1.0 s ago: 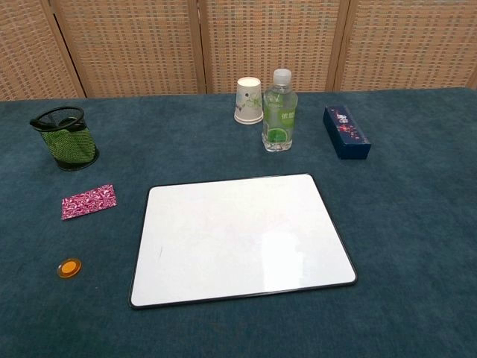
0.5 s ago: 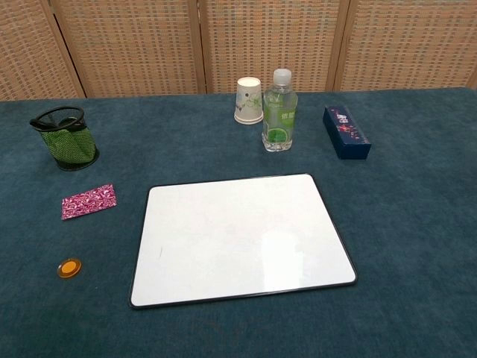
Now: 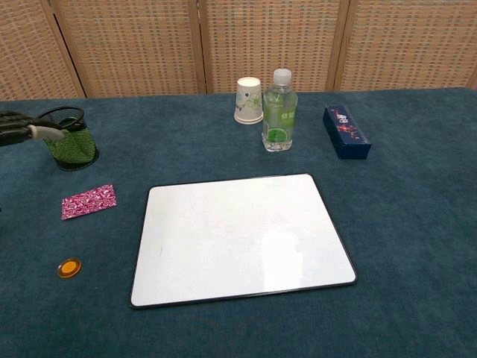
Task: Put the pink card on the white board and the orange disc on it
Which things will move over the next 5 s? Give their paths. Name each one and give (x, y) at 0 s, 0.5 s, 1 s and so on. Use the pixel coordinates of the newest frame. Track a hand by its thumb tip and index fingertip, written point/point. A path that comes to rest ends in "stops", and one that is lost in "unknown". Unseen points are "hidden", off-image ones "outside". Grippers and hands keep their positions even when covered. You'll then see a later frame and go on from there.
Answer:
pink patterned card: (89, 201) (89, 201) (89, 201) (89, 201) (86, 204) (86, 201) (81, 200) (101, 188) (160, 193) (223, 207) (232, 209)
left robot hand: (0, 210)/(63, 136) (47, 211)/(110, 169) (51, 219)/(111, 183) (58, 221)/(115, 187) (59, 220)/(112, 191) (59, 210)/(109, 183) (62, 199)/(88, 183) (83, 189)/(107, 173) (136, 196)/(167, 173) (164, 215)/(229, 164) (108, 226)/(163, 190)

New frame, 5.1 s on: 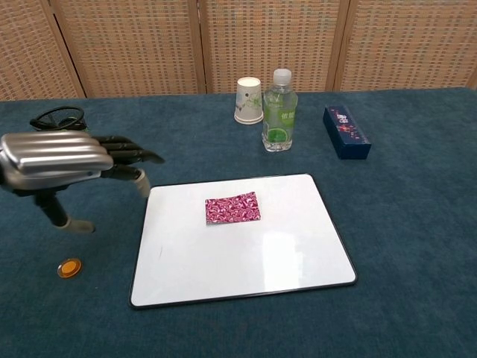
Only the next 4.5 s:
orange disc: (69, 268) (69, 268) (68, 268) (67, 268) (68, 267) (91, 240) (164, 199) (226, 198) (229, 205) (230, 207)
left robot hand: (94, 228)/(145, 196) (60, 253)/(95, 231) (50, 273)/(81, 252) (52, 282)/(80, 262) (58, 277)/(82, 261) (82, 249)/(103, 234) (157, 208)/(174, 195) (220, 206)/(234, 194) (217, 204)/(252, 162) (114, 161)/(157, 81)

